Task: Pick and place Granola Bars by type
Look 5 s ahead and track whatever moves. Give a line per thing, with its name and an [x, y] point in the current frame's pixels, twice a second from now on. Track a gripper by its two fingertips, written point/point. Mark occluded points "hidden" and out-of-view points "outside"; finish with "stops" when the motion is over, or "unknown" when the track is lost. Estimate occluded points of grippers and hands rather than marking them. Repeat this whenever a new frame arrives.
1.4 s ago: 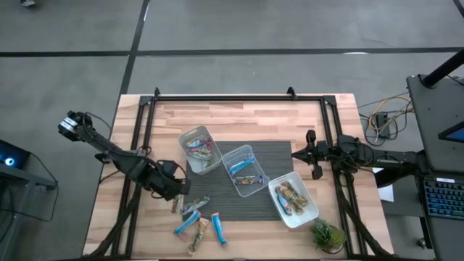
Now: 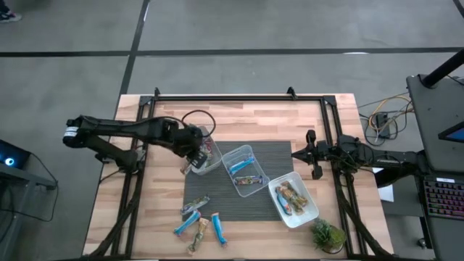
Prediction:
pink and brown granola bar: [190, 164] [193, 153] [194, 149] [196, 150] [199, 151] [199, 152] [200, 153] [200, 153] [200, 153] [200, 153] hidden
robot's left gripper: [197, 152]/[199, 154] [202, 146]/[204, 148] [204, 143]/[205, 146] [208, 147]/[209, 149] [211, 147]/[211, 150] [211, 148]/[212, 150] [210, 147]/[212, 151] [208, 147]/[210, 153] [208, 149]/[209, 150] [205, 154]/[205, 154] [204, 170]/[204, 170]

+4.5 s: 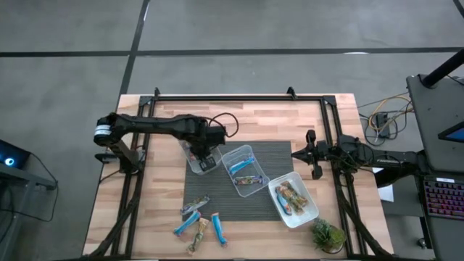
robot's left gripper: [205, 154]/[205, 154] [204, 170]/[204, 170] [204, 193]/[204, 194] [202, 205]/[202, 205] [202, 202]/[202, 203] [199, 199]/[203, 207] [197, 197]/[202, 208] [198, 197]/[202, 207] [196, 197]/[200, 207] [198, 201]/[202, 211] [198, 204]/[201, 210]

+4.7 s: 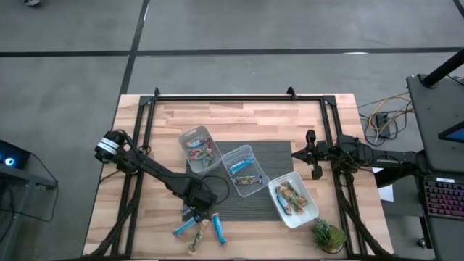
silver granola bar: [195, 205] [195, 207] [195, 208] [200, 209] [215, 207] [241, 182] [244, 177] [247, 173] stops
robot's left gripper: [198, 201]/[202, 211] [198, 205]/[200, 209] [199, 206]/[200, 209] [204, 209]/[205, 211] [222, 205]/[223, 208] [240, 185]/[241, 188] [246, 166]/[248, 168] [250, 167]/[251, 169] [249, 169]/[251, 171] stops

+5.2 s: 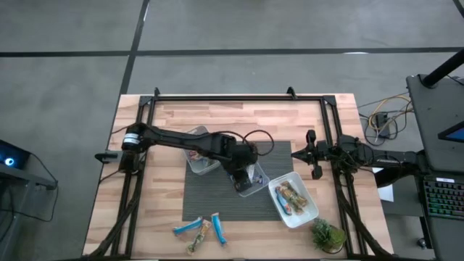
robot's left gripper: [245, 176]/[246, 179] [230, 194]/[230, 194] [207, 215]/[207, 215] [195, 223]/[195, 223] [191, 214]/[194, 222] [189, 218]/[192, 229] [188, 223]/[190, 233] [191, 220]/[193, 231] stops

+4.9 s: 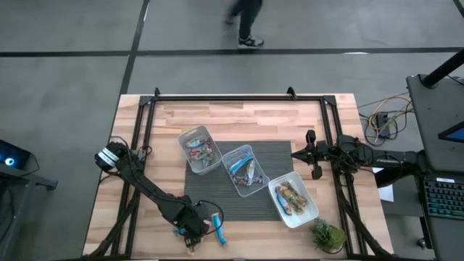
blue granola bar: [188, 228] [189, 227] [189, 225] [203, 213] [220, 206] [225, 206] stops
robot's left gripper: [193, 223]/[195, 233] [192, 225]/[194, 231] [189, 224]/[190, 228] [194, 207]/[194, 211] [196, 201]/[196, 205] [211, 204]/[212, 211] [223, 199]/[222, 210] [226, 198]/[225, 209] [227, 201]/[226, 212] [225, 203]/[224, 213] [224, 206]/[224, 209]

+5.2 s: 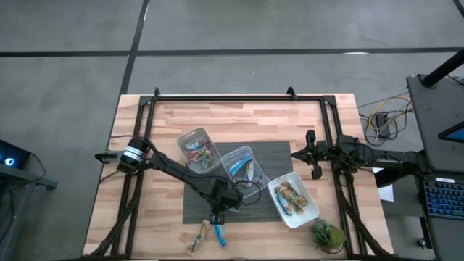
blue granola bar: [225, 207] [223, 188] [214, 160] [205, 148] [200, 145] [199, 147] stops
robot's left gripper: [224, 207]/[224, 208] [221, 188]/[221, 188] [205, 159]/[205, 159] [202, 152]/[202, 152] [195, 145]/[195, 146] [197, 150]/[198, 150] [197, 151]/[198, 152] [197, 151]/[199, 154] [196, 149]/[200, 155] [195, 151]/[197, 155] [198, 152]/[198, 152]

